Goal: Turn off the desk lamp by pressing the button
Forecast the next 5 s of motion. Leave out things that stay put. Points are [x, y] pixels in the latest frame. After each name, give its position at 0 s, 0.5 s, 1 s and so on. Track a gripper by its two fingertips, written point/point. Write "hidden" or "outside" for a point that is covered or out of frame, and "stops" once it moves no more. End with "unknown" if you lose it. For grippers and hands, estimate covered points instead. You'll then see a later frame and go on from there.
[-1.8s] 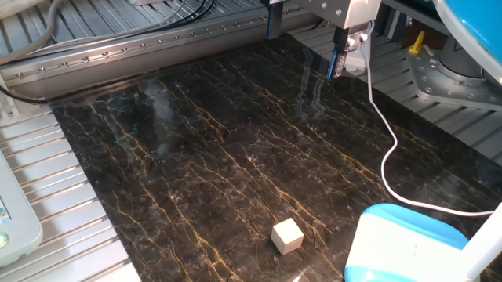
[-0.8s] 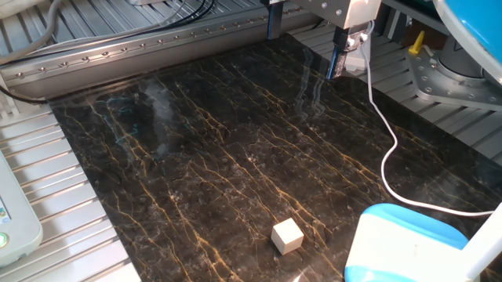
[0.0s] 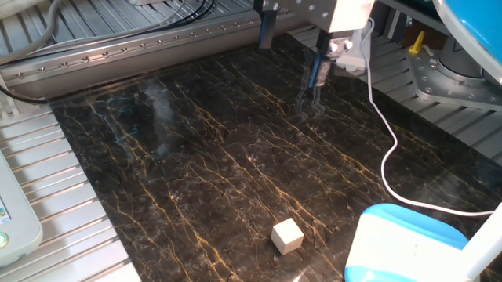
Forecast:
gripper: [289, 55]/[286, 52] [292, 61]/[288, 59] [307, 54]/[303, 52] [318, 46]/[313, 45] [333, 40]/[329, 40] [320, 45]/[316, 44] [322, 57]/[318, 56] [327, 76]/[323, 75] [331, 80]/[327, 79] [331, 81]/[327, 80] [324, 75]/[320, 74]

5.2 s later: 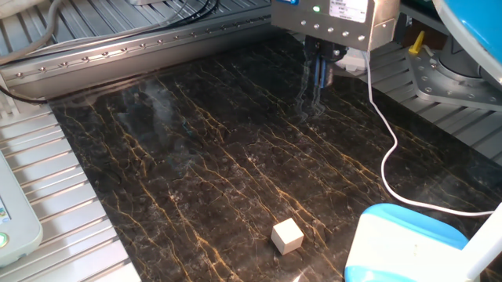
gripper: [328, 75]/[323, 74] [372, 83]/[368, 83] [410, 79]/[404, 79] [371, 81]/[366, 80] [357, 78]/[352, 77] [358, 77]/[353, 76] [347, 88]/[343, 87] [342, 138]/[337, 136] [346, 179]/[341, 177] [345, 167]/[340, 165] [356, 154]/[351, 153]

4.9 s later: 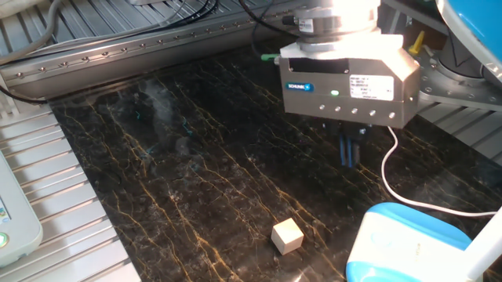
gripper: [357, 155]/[352, 154] [334, 148]/[329, 147] [332, 150]/[327, 149] [320, 145]/[315, 143] [327, 147]/[323, 146] [362, 157]/[357, 157] [377, 155]/[372, 155] [366, 151]/[361, 151] [362, 174]/[357, 173] [367, 190]/[362, 189] [369, 197]/[364, 196]

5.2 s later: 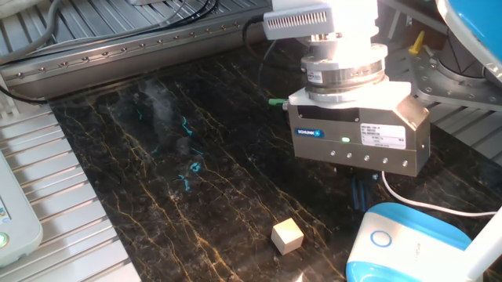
blue and white desk lamp: [432, 220] [432, 220] [433, 220] [433, 220] [433, 220] [433, 220] [436, 221] [439, 222] stops
gripper: [370, 199]/[365, 197] [375, 201]/[370, 200] [370, 197]/[365, 197] [366, 192]/[360, 192] [368, 193]/[363, 193] [368, 197]/[363, 196] [371, 201]/[365, 201] [375, 208]/[369, 208] [378, 224]/[372, 223] [378, 228]/[372, 227] [378, 230]/[372, 230]

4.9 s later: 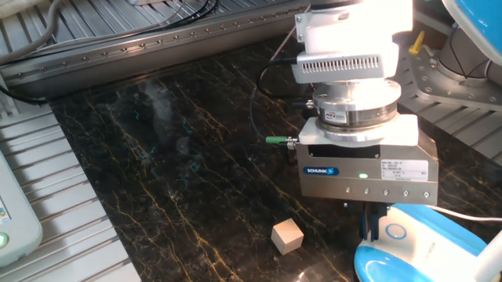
gripper: [378, 230]/[372, 229] [380, 233]/[374, 232] [392, 216]/[385, 215] [393, 206]/[387, 206] [392, 204]/[386, 203] [376, 205]/[370, 204] [365, 210]/[359, 208] [379, 210]/[374, 209] [385, 204]/[379, 203] [381, 203]/[376, 201] [364, 200]/[359, 198]

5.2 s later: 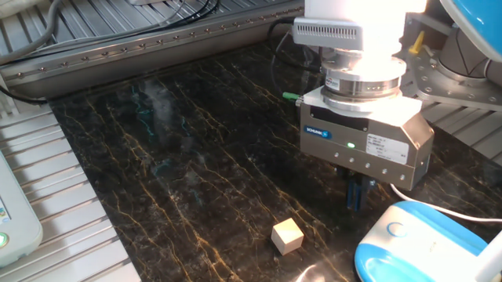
gripper: [362, 199]/[357, 197] [363, 198]/[359, 195] [378, 191]/[373, 190] [390, 176]/[385, 175] [396, 176]/[392, 175] [399, 191]/[394, 190] [405, 209]/[400, 208] [413, 212]/[409, 211] [421, 214]/[416, 213] [425, 215]/[410, 212] [424, 216]/[408, 213]

